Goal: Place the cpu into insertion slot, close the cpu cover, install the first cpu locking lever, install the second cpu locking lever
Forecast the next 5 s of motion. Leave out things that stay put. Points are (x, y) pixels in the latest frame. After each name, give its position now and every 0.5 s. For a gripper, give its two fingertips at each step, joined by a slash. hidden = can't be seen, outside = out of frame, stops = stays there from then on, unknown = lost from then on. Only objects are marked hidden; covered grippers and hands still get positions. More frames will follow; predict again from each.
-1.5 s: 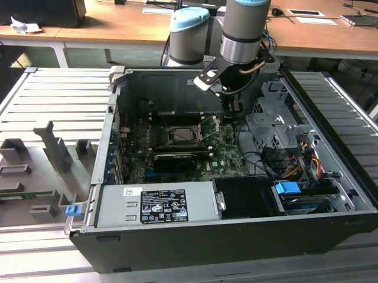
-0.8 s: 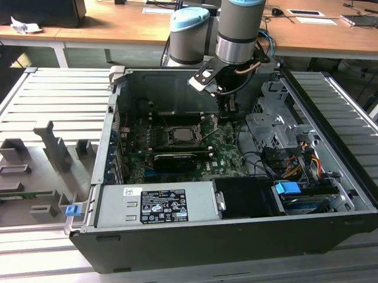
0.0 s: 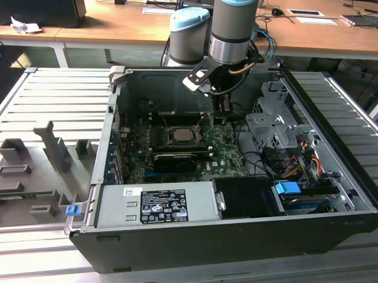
gripper: (217, 126)/(217, 126) (215, 126)/(215, 126) (213, 126)/(213, 126) (212, 126)/(212, 126) (210, 126)/(210, 126) (210, 126)/(209, 126) (208, 126)/(208, 126) (207, 126)/(206, 126) stops

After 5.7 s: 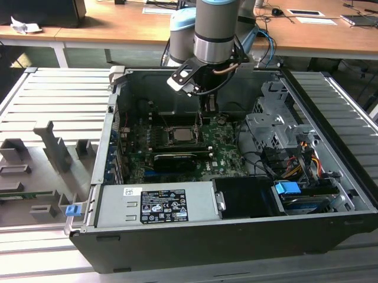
metal cpu cover: (198, 125) (193, 126) (187, 130) (183, 134) stops

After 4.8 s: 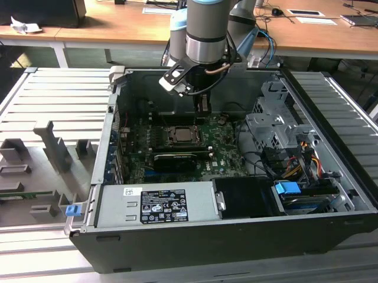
gripper: (198, 126)/(198, 126) (197, 127)/(197, 126) (196, 127)/(196, 126) (194, 129)/(193, 128) (191, 131)/(191, 131) (185, 132)/(185, 132) (181, 135)/(181, 134) (177, 136)/(177, 136) stops

